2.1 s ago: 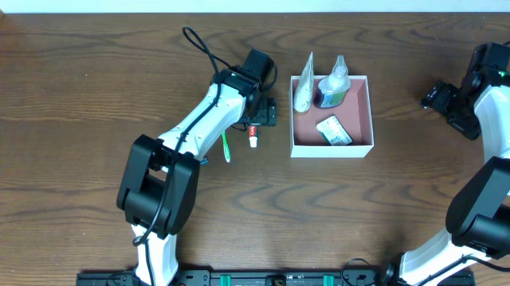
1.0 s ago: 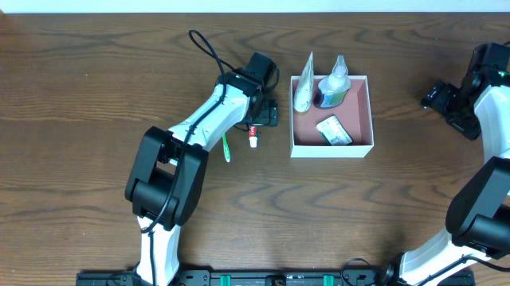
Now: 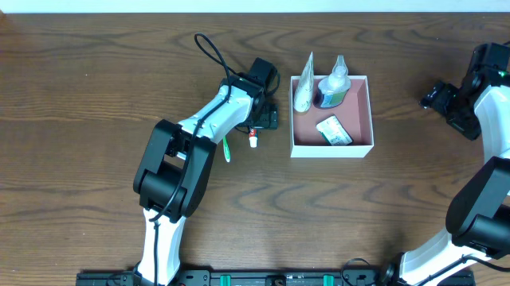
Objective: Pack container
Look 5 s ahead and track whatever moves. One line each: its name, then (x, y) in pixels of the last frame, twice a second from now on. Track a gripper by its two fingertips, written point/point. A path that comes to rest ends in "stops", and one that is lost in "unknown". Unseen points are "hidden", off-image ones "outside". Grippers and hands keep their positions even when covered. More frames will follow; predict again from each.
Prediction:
Colgate toothpaste tube: (253, 122) (250, 122) (249, 123) (248, 78) hidden hidden (351, 122) (352, 118) stops
robot's left gripper: (234, 122)/(267, 122) (247, 122)/(255, 122) (246, 122)/(254, 122) (243, 70)/(252, 71) (320, 79)/(330, 84) (338, 107)/(345, 113) (337, 104)/(348, 116) (296, 84)/(321, 104) (194, 85)/(225, 84) (198, 119)/(225, 115) (201, 133)/(227, 127)

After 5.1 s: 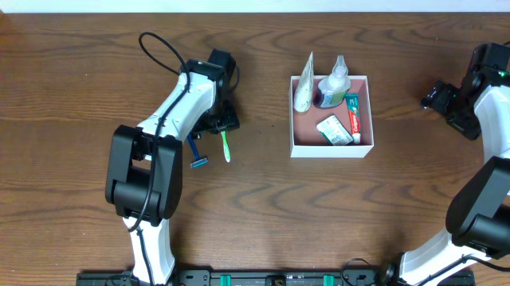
green toothbrush: (222, 128) (222, 128) (222, 128) (222, 128) (222, 128) (222, 128) (224, 128) (225, 126) (269, 98) (312, 69) (339, 95)
robot's left gripper: (201, 137)/(227, 131) (209, 136)/(234, 131) (211, 140)/(237, 135) (212, 140)/(237, 134) (214, 142)/(239, 136) (217, 143)/(236, 139) (225, 139)/(230, 138) (227, 136)/(227, 136) (228, 68)/(229, 68) (308, 88)/(309, 89) (335, 112)/(336, 113)

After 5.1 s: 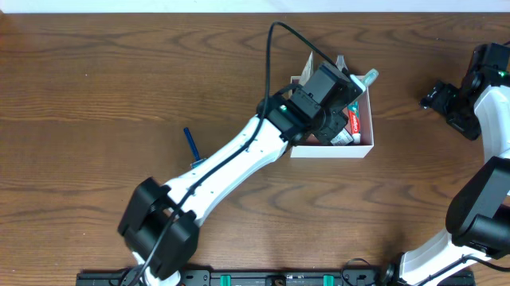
green toothbrush: (344, 100) (343, 103) (336, 132) stops
robot's left gripper: (335, 114)/(336, 115) (332, 114)/(334, 117) (325, 108)/(335, 118) (288, 97)/(311, 116) (167, 105)/(204, 103) (149, 143)/(184, 124) (168, 152)/(200, 134) (174, 152)/(205, 135) (176, 155)/(207, 139) stops

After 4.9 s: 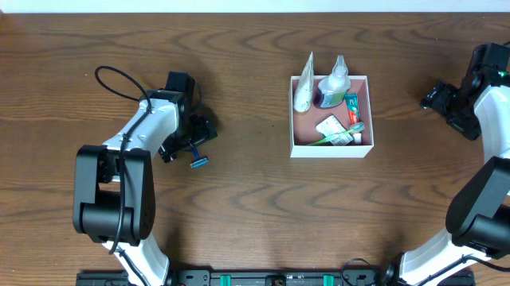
blue razor: (194, 148) (194, 148) (194, 148) (193, 148) (192, 147) (192, 138) (201, 106) (267, 101) (333, 97) hidden hidden
robot's left gripper: (176, 156)/(207, 139) (176, 157)/(207, 141) (176, 158)/(207, 142) (183, 156)/(200, 147) (189, 150)/(195, 148) (191, 140)/(193, 139) (192, 87)/(195, 86) (302, 83)/(305, 84) (336, 99)/(339, 101) (322, 99)/(334, 104) (310, 99)/(335, 110)

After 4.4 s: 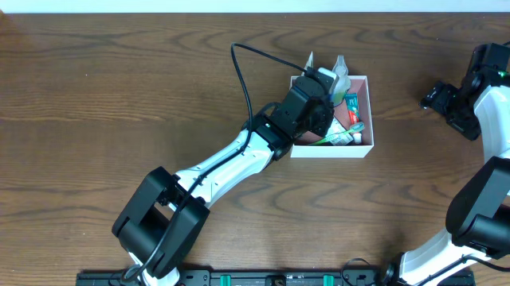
robot's left gripper: (324, 100)/(333, 104) (314, 99)/(336, 108) (248, 105)/(291, 126) (198, 132)/(246, 154) (193, 143)/(240, 165) (179, 146)/(223, 160) (164, 164)/(205, 173) (162, 162)/(203, 170) (155, 160)/(197, 167) stops

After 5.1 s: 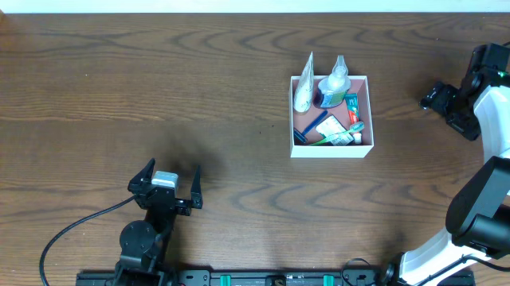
robot's right gripper: (428, 106)/(461, 129) (428, 106)/(461, 129) (421, 99)/(457, 122) (391, 152)/(431, 171) (378, 155)/(420, 160) (371, 155)/(414, 154) (369, 159)/(413, 158) stops

